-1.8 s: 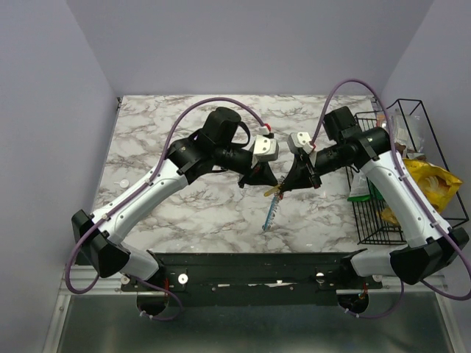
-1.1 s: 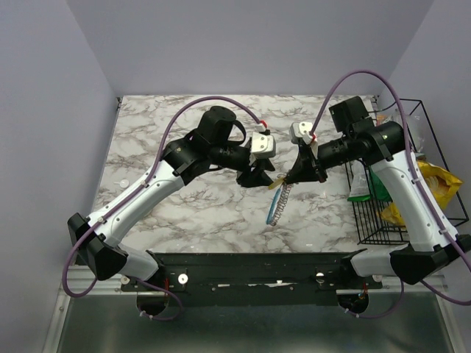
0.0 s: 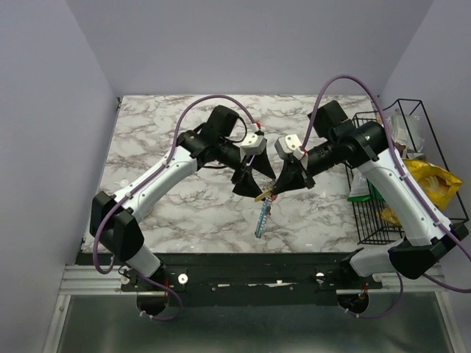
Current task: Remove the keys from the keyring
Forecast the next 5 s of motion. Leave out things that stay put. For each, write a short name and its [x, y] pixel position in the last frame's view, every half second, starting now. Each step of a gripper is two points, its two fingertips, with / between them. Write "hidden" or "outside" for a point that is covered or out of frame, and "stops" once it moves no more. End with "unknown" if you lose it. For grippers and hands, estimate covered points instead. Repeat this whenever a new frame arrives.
large metal keyring with blue handle: [263, 216] [261, 214] [259, 212] [256, 208] [258, 191] [261, 175] [257, 171] [283, 187] [277, 190] [284, 193] [258, 189]
key with yellow tag: [266, 194] [269, 196] [273, 197] [278, 194] [278, 182] [278, 171] [274, 173] [282, 178] [284, 180] [282, 177] [275, 179]
robot's left gripper: [276, 179]/[267, 199] [282, 191]/[272, 204] [279, 189]/[269, 202] [261, 195]/[261, 195] [260, 182]/[260, 182] [250, 169]/[250, 169] [247, 167]/[247, 167] [249, 172]/[252, 179] [252, 165]/[255, 177] [260, 160]/[263, 172] [264, 163]/[267, 174]
robot's right gripper: [272, 192]/[272, 192] [271, 193]/[271, 193] [275, 192]/[275, 192] [285, 193]/[285, 193] [285, 179]/[285, 179] [281, 174]/[281, 174] [276, 173]/[276, 173] [281, 171]/[281, 171] [281, 175]/[281, 175] [277, 176]/[277, 176] [277, 177]/[277, 177]

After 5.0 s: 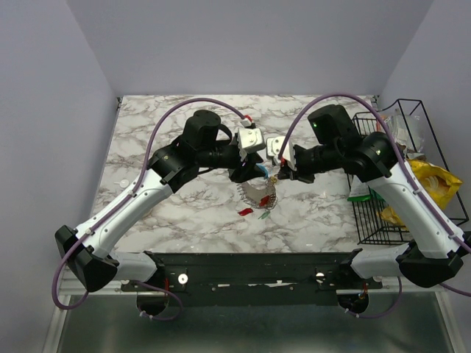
large metal keyring with blue handle: [258, 189] [254, 191] [269, 190] [278, 187] [276, 184] [287, 181] [294, 180] [286, 188] [284, 192] [286, 190] [288, 187]
key with yellow tag: [274, 179] [275, 176] [279, 175] [283, 175] [287, 173] [294, 170] [300, 168] [288, 182] [278, 189] [276, 184] [275, 183]
robot's left gripper: [264, 162]/[266, 174] [265, 163]/[268, 174] [266, 163]/[268, 174] [267, 168]/[269, 179] [270, 167]/[272, 177] [278, 161]/[280, 171] [282, 159]/[285, 169] [251, 174]/[258, 180] [240, 185]/[248, 190] [251, 180]/[258, 184] [252, 177]/[261, 180]
robot's right gripper: [277, 177]/[277, 177] [277, 174]/[277, 174] [278, 173]/[278, 173] [279, 171]/[279, 171] [283, 171]/[283, 171] [292, 167]/[292, 167] [298, 164]/[298, 164] [287, 180]/[287, 180] [277, 191]/[277, 191] [275, 184]/[275, 184] [276, 182]/[276, 182]

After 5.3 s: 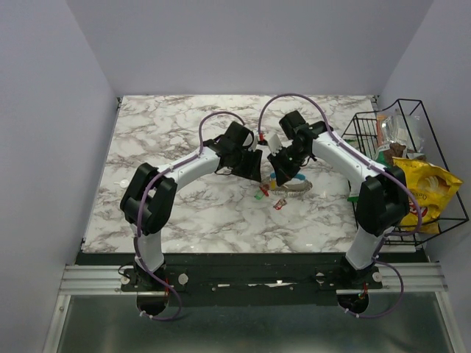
large metal keyring with blue handle: [290, 185] [291, 186] [290, 187] [294, 190] [289, 190] [276, 193] [268, 196] [268, 193] stops
key with yellow tag: [274, 185] [280, 188] [277, 189] [284, 197] [281, 195] [275, 192] [273, 194] [271, 193] [271, 192] [273, 188] [274, 187]
robot's left gripper: [254, 178]/[263, 181] [254, 180]/[264, 182] [248, 186]/[258, 188] [239, 195]/[249, 199] [255, 189]/[263, 192] [256, 176]/[264, 183] [260, 175]/[268, 183] [263, 169]/[270, 176] [265, 161]/[268, 169] [271, 177]/[273, 184] [268, 179]/[271, 188]
robot's right gripper: [277, 186]/[277, 186] [275, 186]/[275, 186] [278, 188]/[278, 188] [283, 196]/[283, 196] [280, 195]/[280, 195] [270, 189]/[270, 189] [269, 194]/[269, 194] [269, 191]/[269, 191] [271, 189]/[271, 189] [271, 185]/[271, 185] [272, 185]/[272, 185]

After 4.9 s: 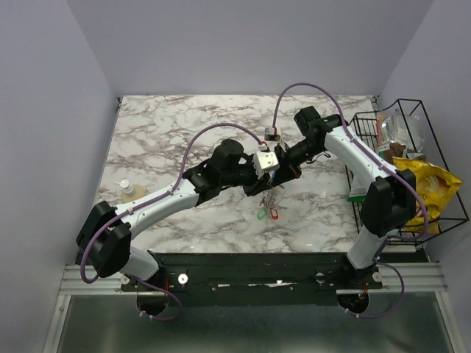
key with yellow tag: [274, 187] [274, 188] [274, 189] [274, 188] [278, 190] [278, 187] [275, 189] [270, 192] [272, 187] [272, 179] [274, 175]
robot's left gripper: [270, 179]/[273, 187] [266, 179]/[268, 189] [271, 182]/[272, 192] [273, 182]/[274, 190] [273, 187]/[273, 191] [273, 189]/[273, 189] [270, 186]/[270, 186] [273, 189]/[273, 189] [271, 189]/[271, 189] [270, 186]/[270, 186] [268, 183]/[268, 183]
robot's right gripper: [272, 185]/[272, 185] [274, 185]/[274, 185] [275, 187]/[275, 187] [274, 186]/[274, 186] [274, 185]/[274, 185] [274, 184]/[274, 184] [280, 187]/[280, 187] [270, 196]/[270, 196] [273, 187]/[273, 187] [276, 177]/[276, 177] [279, 172]/[279, 172]

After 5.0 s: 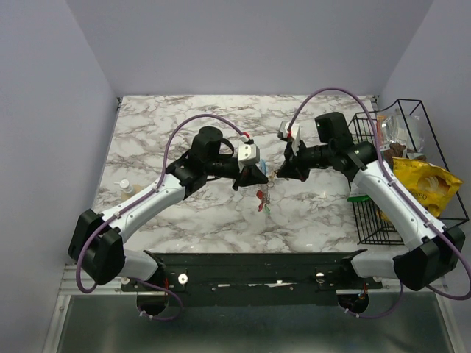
large metal keyring with blue handle: [264, 183] [266, 182] [263, 192] [263, 194] [263, 193] [262, 194] [262, 194] [263, 194] [265, 185] [267, 185] [270, 185]
key with yellow tag: [274, 175] [275, 175] [270, 184] [268, 188] [268, 188] [270, 187] [272, 185] [272, 185] [272, 178] [274, 175] [274, 173]
robot's right gripper: [279, 172]/[279, 172] [281, 173]/[281, 173] [274, 184]/[274, 184] [269, 190]/[269, 190] [270, 190]/[270, 190] [273, 186]/[273, 186] [274, 185]/[274, 185] [275, 185]/[275, 185] [277, 171]/[277, 171] [279, 171]/[279, 171] [280, 168]/[280, 168]

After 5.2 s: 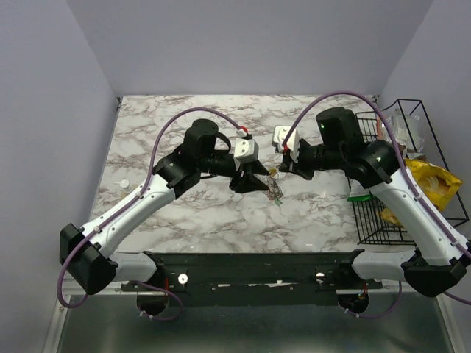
large metal keyring with blue handle: [272, 185] [267, 187] [266, 188] [267, 191] [265, 194] [265, 193] [266, 193] [265, 193] stops
key with yellow tag: [274, 171] [273, 172] [273, 176] [272, 180] stops
robot's left gripper: [269, 176]/[269, 188] [268, 179]/[268, 186] [270, 178]/[270, 178] [268, 183]/[268, 183] [267, 182]/[267, 182] [268, 182]/[268, 182] [268, 181]/[268, 181] [268, 181]/[268, 181] [268, 182]/[268, 182] [267, 182]/[267, 182] [266, 178]/[266, 178]
robot's right gripper: [280, 167]/[280, 167] [278, 167]/[278, 167] [281, 169]/[281, 169] [278, 177]/[278, 177] [275, 181]/[275, 181] [271, 187]/[271, 187] [272, 184]/[272, 184] [273, 184]/[273, 184] [269, 188]/[269, 188] [274, 194]/[275, 184] [269, 185]/[270, 179]

